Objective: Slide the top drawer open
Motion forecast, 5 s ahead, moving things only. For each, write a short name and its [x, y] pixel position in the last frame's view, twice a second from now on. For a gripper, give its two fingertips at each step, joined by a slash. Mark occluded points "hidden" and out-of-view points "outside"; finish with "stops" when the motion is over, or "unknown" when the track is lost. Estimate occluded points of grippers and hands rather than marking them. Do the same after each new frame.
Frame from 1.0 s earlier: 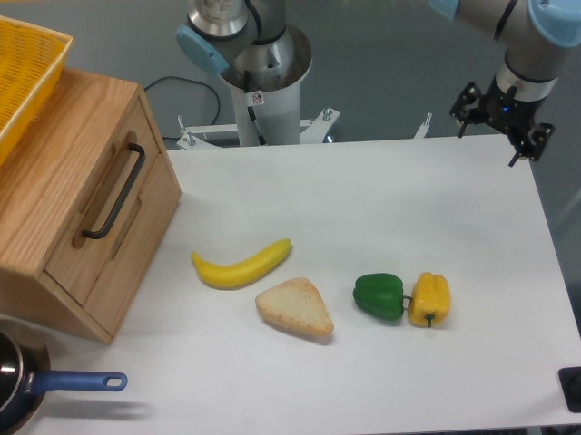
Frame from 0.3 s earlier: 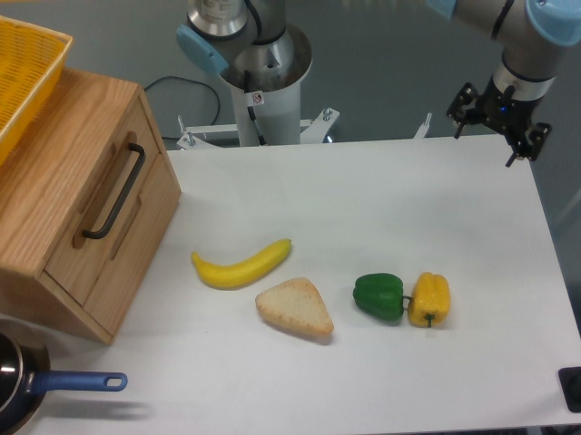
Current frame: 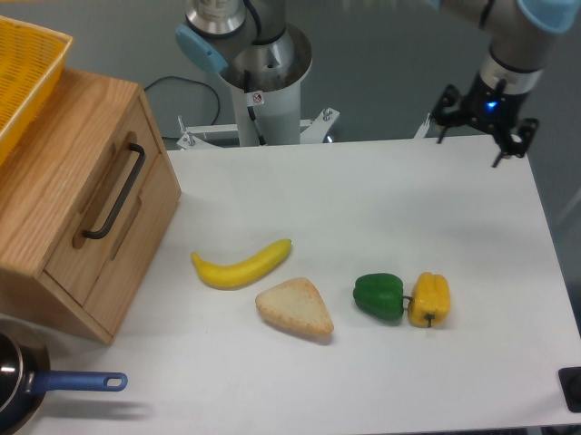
gripper: [503, 164]/[452, 142] [422, 161]/[370, 144] [346, 174]/[292, 159] [263, 172]/[207, 157] [206, 188]/[150, 169] [185, 195]/[128, 176] [172, 201]/[117, 180] [172, 202]/[117, 182] [168, 204]/[114, 183] [170, 209]/[116, 189] [175, 210]/[121, 190]

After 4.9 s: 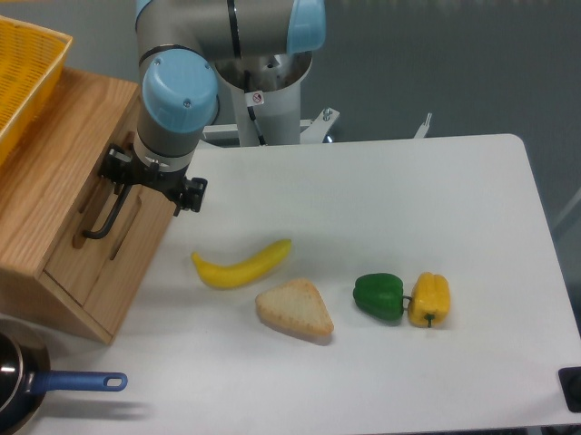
wooden drawer with black handle: [42, 190] [48, 192] [58, 194] [72, 198] [89, 202] [107, 207] [123, 211] [132, 214] [142, 216] [148, 218] [150, 218]
gripper: [174, 210]/[120, 190] [182, 211]/[128, 191] [193, 212]/[140, 191] [208, 214]/[156, 192] [233, 213]/[180, 195] [250, 212]/[196, 195] [266, 212]/[212, 196] [278, 211]/[223, 196] [289, 211]/[235, 196] [295, 211]/[241, 196] [292, 202]/[237, 186]

